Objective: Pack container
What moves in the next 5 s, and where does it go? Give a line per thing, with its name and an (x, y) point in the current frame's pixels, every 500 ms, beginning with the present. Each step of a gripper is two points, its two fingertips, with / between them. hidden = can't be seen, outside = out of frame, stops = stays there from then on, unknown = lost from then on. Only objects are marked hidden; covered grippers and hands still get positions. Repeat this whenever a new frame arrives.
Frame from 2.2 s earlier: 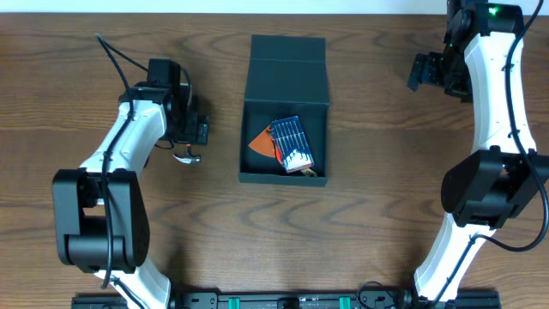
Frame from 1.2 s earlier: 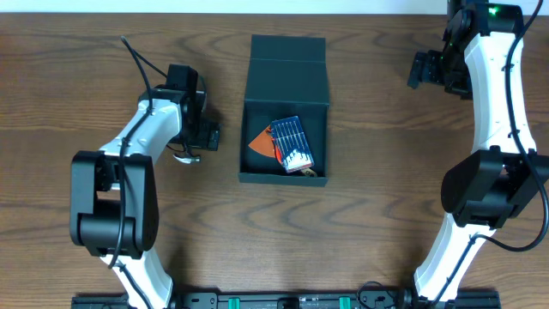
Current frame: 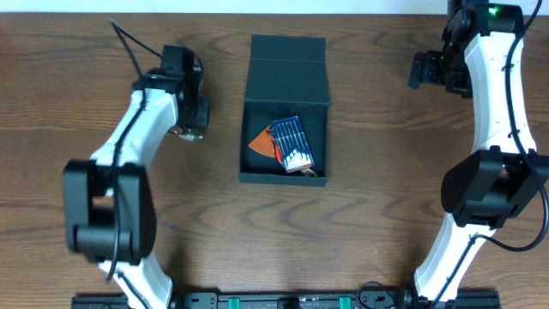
small hammer with dark handle: (192, 112) (207, 112) (238, 127) (269, 142) (274, 148) (273, 152) (278, 162) (285, 172) stops
blue precision screwdriver set case: (292, 144) (292, 144) (292, 144) (292, 144) (292, 144) (294, 144) (295, 144) (301, 143) (307, 141) stops
robot's left gripper: (192, 118)/(192, 118) (224, 100)/(225, 100) (262, 131)/(263, 131) (273, 145)/(273, 146) (276, 149)/(276, 149) (273, 157)/(277, 159) (261, 135)/(279, 146) (228, 82)/(266, 100) (124, 93)/(172, 85) (66, 159)/(106, 127) (97, 147)/(137, 131)
robot's right gripper: (417, 86)/(462, 94) (417, 86)/(462, 95) (416, 90)/(461, 99) (416, 91)/(461, 99) (416, 91)/(461, 100) (416, 93)/(462, 100) (416, 93)/(462, 100) (416, 94)/(462, 101) (412, 94)/(457, 102) (371, 104)/(412, 108) (360, 106)/(400, 106)

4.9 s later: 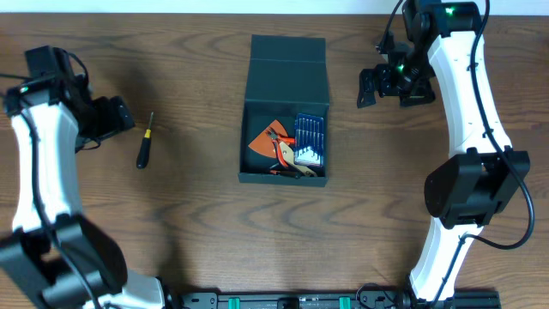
black and yellow screwdriver: (146, 141) (146, 141) (146, 141) (146, 141) (146, 141) (146, 141) (140, 140) (141, 130) (191, 100) (234, 101) (252, 119)
robot's left gripper: (87, 143)/(128, 124) (110, 155)/(148, 146) (113, 149)/(152, 144) (113, 145)/(151, 142) (123, 147)/(160, 145) (124, 149)/(160, 147) (135, 149)/(149, 148) (142, 144)/(147, 143) (179, 81)/(184, 82) (242, 108)/(246, 110) (261, 134)/(265, 136)

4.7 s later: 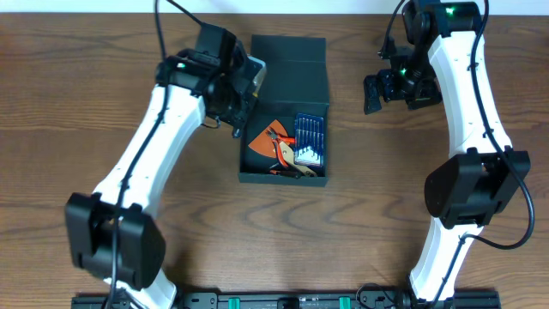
black and yellow screwdriver: (247, 110) (255, 124) (264, 139) (271, 150) stops
robot's left gripper: (248, 115)/(252, 117) (266, 137)/(269, 139) (265, 143)/(269, 145) (254, 135)/(277, 148) (217, 78)/(257, 94) (158, 87)/(203, 89) (156, 88)/(201, 89) (156, 89)/(201, 89) (156, 91)/(201, 91) stops
robot's right gripper: (367, 111)/(408, 108) (366, 111)/(408, 108) (366, 111)/(407, 108) (365, 111)/(406, 108) (332, 109)/(372, 101) (279, 212)/(321, 192) (302, 215)/(302, 215) (297, 220)/(297, 220) (296, 199)/(296, 199) (303, 183)/(303, 183) (306, 173)/(306, 173)

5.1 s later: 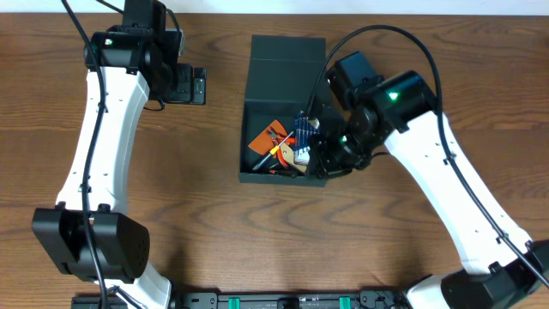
small hammer with dark handle: (287, 173) (287, 173) (287, 173) (283, 170) (276, 161) (272, 156) hidden hidden hidden (272, 156) (272, 156)
robot's right gripper: (307, 177)/(307, 177) (297, 186)/(297, 186) (298, 199)/(298, 199) (287, 191)/(287, 191) (294, 160)/(294, 160) (291, 160)/(291, 160) (269, 157)/(269, 157) (266, 188)/(266, 188) (272, 173)/(272, 173) (300, 149)/(300, 149) (288, 136)/(288, 136)

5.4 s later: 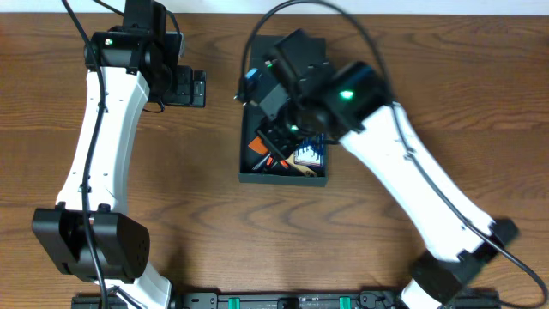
small hammer with dark handle: (272, 156) (273, 157) (274, 157) (276, 159) (282, 167) (287, 173) hidden hidden (287, 173) stops
robot's right gripper: (262, 138)/(262, 138) (261, 153)/(261, 153) (286, 139)/(286, 139) (297, 142)/(297, 142) (308, 127)/(308, 127) (310, 167)/(310, 167) (296, 206)/(296, 206) (290, 203)/(290, 203) (305, 172)/(305, 172) (317, 160)/(317, 160) (320, 168)/(320, 168)

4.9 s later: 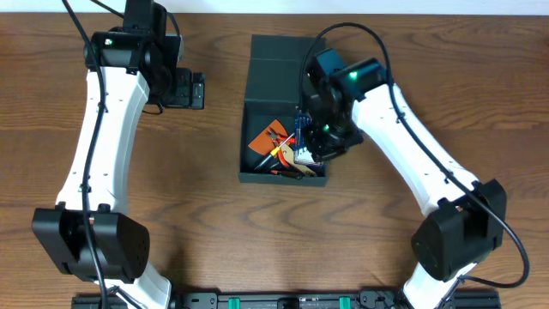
small hammer with dark handle: (287, 173) (287, 173) (287, 173) (286, 173) (282, 167) (274, 156) (264, 146) (256, 137) stops
robot's left gripper: (153, 100)/(198, 100) (153, 100)/(198, 101) (153, 100)/(198, 101) (153, 100)/(198, 101) (153, 100)/(198, 101) (153, 100)/(198, 101) (153, 100)/(198, 101) (153, 99)/(198, 99) (153, 92)/(198, 92) (144, 91)/(190, 91) (131, 92)/(177, 90)
robot's right gripper: (318, 161)/(318, 161) (308, 183)/(308, 183) (305, 199)/(305, 199) (299, 200)/(299, 200) (283, 186)/(283, 186) (276, 162)/(276, 162) (279, 141)/(279, 141) (297, 142)/(297, 142) (268, 114)/(268, 114) (240, 137)/(240, 137) (232, 138)/(232, 138)

